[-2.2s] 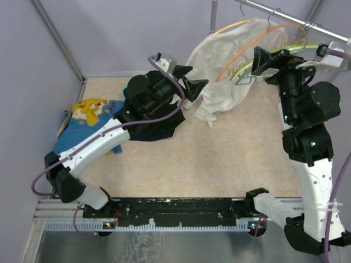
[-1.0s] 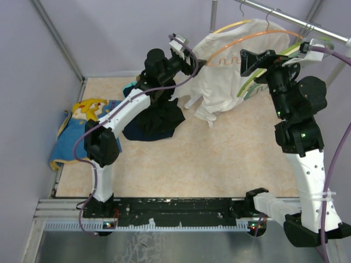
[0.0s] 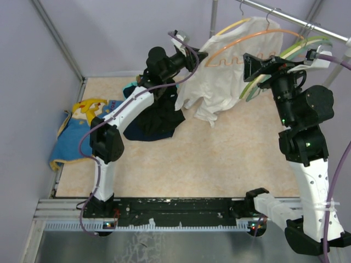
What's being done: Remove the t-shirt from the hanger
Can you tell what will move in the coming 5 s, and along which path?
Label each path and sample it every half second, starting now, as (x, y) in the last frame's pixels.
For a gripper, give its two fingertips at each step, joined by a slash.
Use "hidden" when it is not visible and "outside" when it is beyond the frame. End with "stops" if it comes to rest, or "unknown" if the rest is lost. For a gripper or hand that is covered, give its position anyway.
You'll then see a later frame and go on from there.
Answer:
white t-shirt: (227, 70) (228, 68) (228, 67) (230, 62) (227, 62) (222, 60) (208, 65) (199, 78) (197, 88) (198, 91) (198, 95)
yellow hanger: (240, 36) (240, 35) (239, 34) (241, 28) (237, 28) (232, 26) (212, 31) (205, 46) (207, 59) (211, 62) (209, 67)
orange hanger: (255, 47) (257, 46) (255, 48) (259, 48) (260, 47) (261, 47) (262, 52) (263, 55) (262, 56) stops
robot's left gripper: (206, 52)/(208, 53) (206, 53)/(208, 55) (205, 54)/(207, 55) (206, 46)/(208, 47) (201, 54)/(203, 55) (196, 47)/(198, 49) (181, 56)/(183, 58) (169, 66)/(171, 67) (172, 78)/(173, 79) (172, 80)/(173, 81) (171, 82)/(173, 84)
robot's right gripper: (246, 53)/(271, 55) (246, 54)/(271, 55) (254, 55)/(280, 58) (254, 58)/(279, 61) (253, 58)/(277, 61) (250, 57)/(274, 60) (244, 46)/(269, 47) (238, 41)/(258, 42) (231, 39)/(249, 37) (218, 42)/(233, 41) (207, 42)/(223, 40)

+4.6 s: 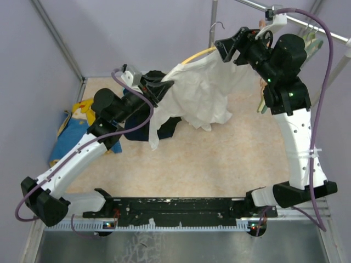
white t-shirt: (199, 91) (197, 96) (194, 98) (192, 98) (192, 100) (190, 104) (191, 98) stops
yellow hanger: (212, 62) (209, 68) (206, 67) (205, 66) (205, 69) (204, 75) (206, 71) (207, 67) (207, 66) (208, 65) (208, 63)
robot's left gripper: (171, 79)/(173, 81) (171, 83)/(173, 84) (168, 82)/(170, 84) (168, 83)/(169, 84) (168, 83)/(170, 86) (166, 78)/(174, 87) (164, 74)/(174, 84) (154, 83)/(165, 93) (154, 87)/(164, 96) (150, 98)/(159, 104) (146, 103)/(146, 103)
robot's right gripper: (216, 42)/(231, 41) (206, 41)/(223, 39) (197, 49)/(212, 47) (203, 48)/(210, 47) (205, 48)/(205, 48) (206, 55)/(206, 55) (212, 49)/(212, 49) (214, 43)/(215, 43) (215, 43)/(215, 42) (216, 42)/(216, 42) (219, 39)/(219, 39)

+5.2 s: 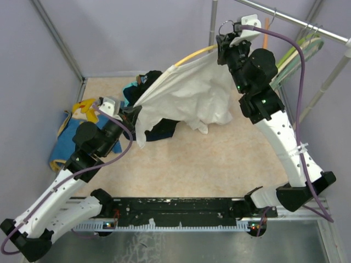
white t-shirt: (191, 95) (187, 96) (185, 97) (186, 98) (191, 96) (196, 96) (199, 99) (198, 99) (197, 98) stops
yellow hanger: (208, 62) (203, 60) (200, 61) (199, 62) (201, 63) (205, 63) (207, 66) (207, 66) (206, 65) (206, 64) (200, 65)
robot's left gripper: (140, 105)/(140, 105) (132, 113)/(132, 113) (134, 121)/(134, 121) (141, 126)/(141, 126) (149, 126)/(149, 126) (144, 99)/(158, 107) (160, 92)/(171, 101) (150, 96)/(164, 109) (162, 99)/(170, 108) (157, 102)/(157, 102) (148, 111)/(148, 111)
robot's right gripper: (220, 34)/(220, 34) (216, 32)/(216, 32) (215, 30)/(215, 30) (213, 31)/(213, 31) (214, 31)/(215, 31) (221, 33)/(222, 32) (222, 34)/(222, 34) (222, 34)/(223, 34) (222, 34)/(223, 34) (224, 33)/(224, 33) (215, 35)/(216, 35)

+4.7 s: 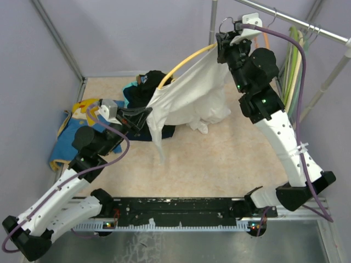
white t-shirt: (194, 97) (194, 99) (198, 99) (204, 101) (207, 105) (207, 105) (207, 105) (208, 102) (205, 102) stops
yellow hanger: (202, 64) (199, 65) (200, 62) (203, 62) (204, 68) (204, 69) (204, 69) (200, 70) (194, 73) (194, 72) (185, 69)
robot's left gripper: (151, 107)/(151, 107) (150, 115)/(150, 115) (160, 111)/(161, 111) (154, 97)/(166, 107) (157, 78)/(171, 94) (167, 79)/(178, 92) (174, 87)/(175, 88) (170, 88)/(171, 90) (164, 84)/(165, 85) stops
robot's right gripper: (220, 32)/(221, 32) (215, 35)/(215, 35) (214, 33)/(214, 33) (225, 29)/(225, 29) (220, 40)/(220, 40) (219, 42)/(219, 41) (218, 43)/(219, 42) (217, 42)/(232, 38) (216, 42)/(231, 38) (198, 66)/(208, 63) (203, 65)/(203, 64)

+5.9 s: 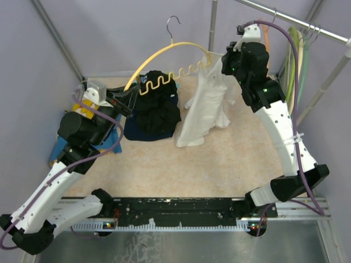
white t-shirt: (208, 100) (202, 108) (195, 118) (188, 141) (185, 151) stops
yellow hanger: (168, 64) (166, 58) (163, 54) (174, 53) (188, 59) (192, 52) (208, 37) (223, 33) (232, 29) (237, 35) (239, 34)
orange hanger: (265, 57) (264, 57) (264, 57) (265, 57) (264, 57) (265, 57) (263, 58) (258, 53) (253, 49) (256, 49) (257, 49)
robot's left gripper: (136, 83)/(138, 84) (133, 79)/(135, 80) (137, 76)/(139, 77) (141, 76)/(143, 76) (157, 81)/(158, 82) (162, 76)/(163, 77) (177, 60)/(179, 61) (198, 52)/(199, 53) (204, 46)/(205, 48) (209, 50)/(210, 51) (193, 50)/(208, 61)
robot's right gripper: (223, 57)/(223, 57) (219, 59)/(220, 59) (191, 80)/(192, 79) (181, 79)/(192, 70) (185, 56)/(195, 54) (189, 52)/(199, 54) (271, 10)/(287, 16) (288, 13)/(307, 19) (277, 20)/(297, 26) (266, 26)/(286, 31) (235, 44)/(254, 45)

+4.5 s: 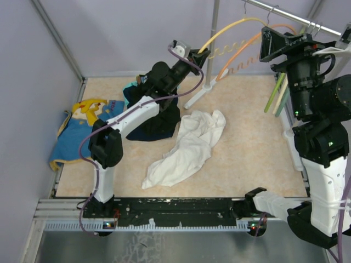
white t-shirt: (185, 151) (185, 151) (185, 151) (185, 151) (185, 151) (184, 151) (183, 152) (181, 124) (179, 89) (163, 74) (160, 85)
robot's left gripper: (209, 50)/(210, 51) (192, 50)/(207, 61) (163, 66)/(181, 77) (155, 102)/(172, 110) (149, 111)/(166, 118) (139, 113)/(157, 118) (131, 112)/(150, 115) (121, 109)/(141, 111) (120, 107)/(141, 107) (138, 93)/(158, 98) (144, 87)/(161, 88)
robot's right gripper: (265, 27)/(285, 32) (233, 46)/(252, 47) (201, 91)/(217, 88) (194, 134)/(211, 130) (190, 141)/(208, 138) (184, 146)/(200, 143) (191, 148)/(191, 148) (185, 105)/(185, 105) (168, 37)/(168, 37) (147, 16)/(148, 16) (137, 34)/(137, 34)

